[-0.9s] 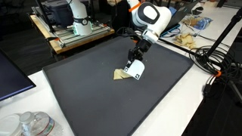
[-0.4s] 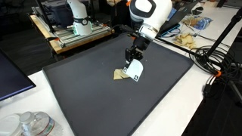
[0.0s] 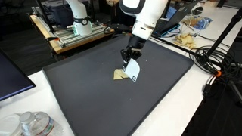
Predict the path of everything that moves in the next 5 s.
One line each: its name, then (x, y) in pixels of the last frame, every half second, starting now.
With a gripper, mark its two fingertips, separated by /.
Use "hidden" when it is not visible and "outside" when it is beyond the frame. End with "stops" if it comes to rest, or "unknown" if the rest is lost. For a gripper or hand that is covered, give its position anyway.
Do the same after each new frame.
white scraper with markers: (132, 70) (132, 69) (130, 73) (127, 77) (124, 80) (122, 81) (118, 82) (113, 76) (111, 66) (110, 59) (106, 57)
gripper: (125, 67)/(126, 67) (126, 65)/(126, 65) (124, 68)/(125, 68) (120, 73)/(121, 72) (119, 74)/(119, 74) (119, 77)/(120, 76) (117, 78)/(118, 78) (115, 73)/(116, 73) (114, 64)/(115, 64) (114, 58)/(114, 58) (108, 59)/(108, 59)

